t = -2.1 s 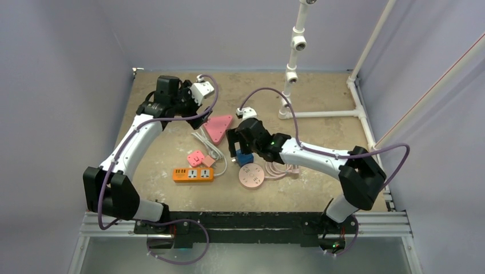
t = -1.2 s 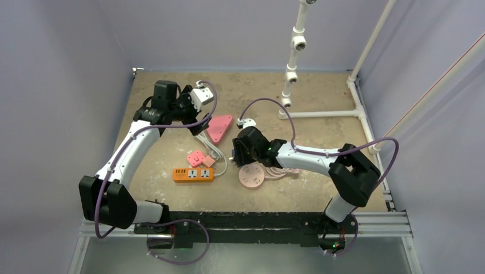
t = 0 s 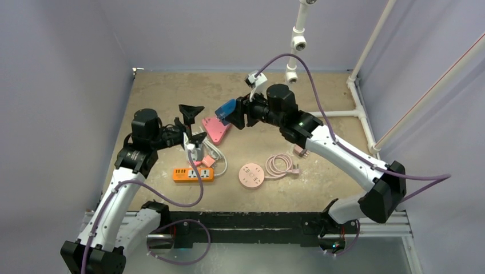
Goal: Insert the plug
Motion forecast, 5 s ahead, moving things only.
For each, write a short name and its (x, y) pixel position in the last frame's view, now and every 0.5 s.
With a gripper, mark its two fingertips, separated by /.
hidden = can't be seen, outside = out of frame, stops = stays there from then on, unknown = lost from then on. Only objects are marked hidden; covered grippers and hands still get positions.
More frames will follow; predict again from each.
blue cube plug adapter: (227, 111) (218, 124) (218, 106) (218, 96) (219, 101) (219, 105) (220, 112) (221, 125) (222, 133) (224, 136) (225, 139)
robot's left gripper: (205, 108)/(207, 133) (213, 115)/(209, 131) (203, 105)/(209, 130) (204, 86)/(220, 111) (205, 87)/(221, 112) (220, 94)/(227, 112) (224, 105)/(227, 123) (227, 118)/(228, 132) (230, 137)/(229, 146) (230, 139)/(229, 147) (233, 141)/(233, 149)
robot's right gripper: (227, 117)/(237, 110) (220, 130)/(227, 121) (228, 102)/(238, 94) (216, 99)/(226, 93) (216, 103)/(227, 97) (215, 112)/(226, 106) (215, 115)/(231, 101) (226, 142)/(225, 117) (226, 148)/(221, 124) (235, 142)/(229, 116) (236, 146)/(227, 119)

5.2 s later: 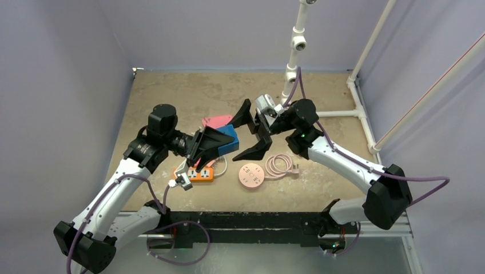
blue cube plug adapter: (226, 140) (233, 127) (240, 115) (241, 125) (241, 141) (241, 151) (240, 151) stops
robot's left gripper: (233, 141)/(233, 149) (235, 138)/(234, 147) (217, 116)/(217, 141) (197, 143)/(193, 166) (194, 160)/(187, 178) (196, 160)/(190, 175) (193, 163)/(185, 179) (185, 168)/(181, 182) (189, 175)/(189, 177) (194, 162)/(191, 182) (179, 164)/(177, 181)
robot's right gripper: (233, 157)/(222, 131) (229, 148)/(224, 131) (233, 114)/(244, 109) (238, 123)/(251, 122) (236, 142)/(250, 141) (235, 148)/(249, 147) (233, 149)/(247, 148) (232, 149)/(246, 148) (233, 152)/(246, 150) stops

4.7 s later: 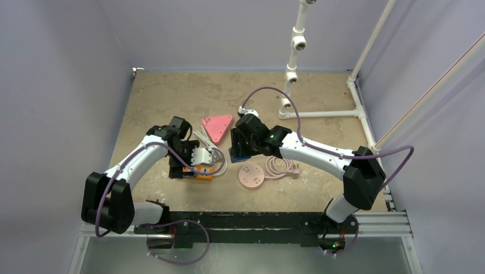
blue cube plug adapter: (239, 154) (240, 155) (240, 155) (240, 155) (233, 157) (226, 160) (221, 161) stops
orange power strip: (193, 173) (197, 172) (201, 171) (205, 170) stops
bundled white power cord: (210, 148) (211, 147) (211, 146) (212, 145) (210, 144) (207, 142) (205, 141) stops
robot's left gripper: (184, 158)/(182, 178) (180, 166)/(179, 181) (189, 173)/(189, 184) (193, 167)/(195, 177) (197, 151)/(204, 170) (185, 131)/(199, 147) (172, 122)/(190, 134) (170, 122)/(189, 131) stops
robot's right gripper: (233, 153)/(247, 151) (233, 154)/(246, 151) (233, 154)/(246, 151) (233, 154)/(247, 151) (230, 151)/(243, 148) (214, 159)/(228, 154) stops

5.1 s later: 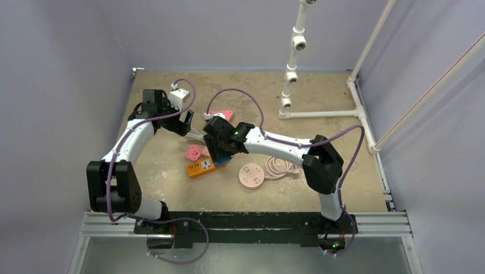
robot's left gripper: (171, 120)/(190, 129) (171, 120)/(190, 129) (171, 120)/(190, 129) (174, 121)/(189, 130) (174, 135)/(180, 141) (173, 149)/(177, 156) (176, 153)/(179, 160) (178, 152)/(180, 158) (178, 153)/(181, 158) (181, 157)/(183, 162) (186, 166)/(186, 170)

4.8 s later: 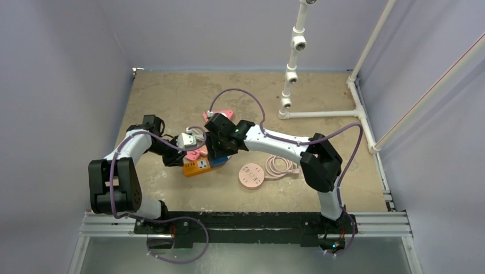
blue cube plug adapter: (217, 159) (218, 159) (218, 159) (221, 156) (221, 155) (222, 155) (222, 158) hidden hidden hidden (217, 119)
orange power strip: (202, 166) (202, 166) (202, 166) (207, 164) (208, 164) (210, 164) (210, 167) (208, 173) stops
bundled white power cord: (203, 140) (203, 140) (203, 140) (203, 140) (203, 140) (204, 140) (209, 139) (214, 140) (217, 143) stops
robot's left gripper: (183, 160)/(184, 165) (188, 167)/(188, 172) (181, 157)/(181, 163) (188, 163)/(187, 168) (191, 164)/(190, 168) (191, 164)/(191, 169) (191, 164)/(191, 168) (187, 159)/(187, 162) (187, 161)/(188, 164) (189, 162)/(189, 165) (189, 125)/(193, 146)
robot's right gripper: (212, 157)/(225, 154) (212, 158)/(225, 154) (212, 158)/(225, 154) (215, 155)/(228, 151) (216, 152)/(229, 148) (214, 149)/(227, 146) (216, 152)/(230, 151) (216, 156)/(230, 156) (216, 163)/(230, 163) (212, 156)/(227, 157) (207, 135)/(223, 134)

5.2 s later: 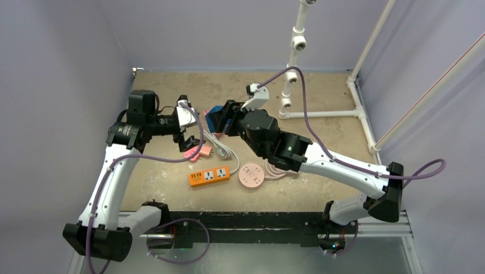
blue cube plug adapter: (217, 119) (207, 121) (203, 120) (204, 125) (210, 137) (216, 153) (221, 163) (222, 170) stops
robot's left gripper: (200, 114)/(205, 140) (199, 112)/(208, 139) (203, 112)/(210, 134) (204, 119)/(208, 138) (202, 126)/(206, 145) (201, 132)/(204, 159) (188, 154)/(188, 176) (186, 166)/(185, 183) (186, 169)/(186, 179) stops
robot's right gripper: (211, 114)/(226, 114) (201, 116)/(216, 115) (195, 117)/(210, 115) (189, 125)/(210, 122) (194, 134)/(208, 130) (205, 145)/(220, 143) (216, 159)/(231, 156) (216, 168)/(230, 164) stops

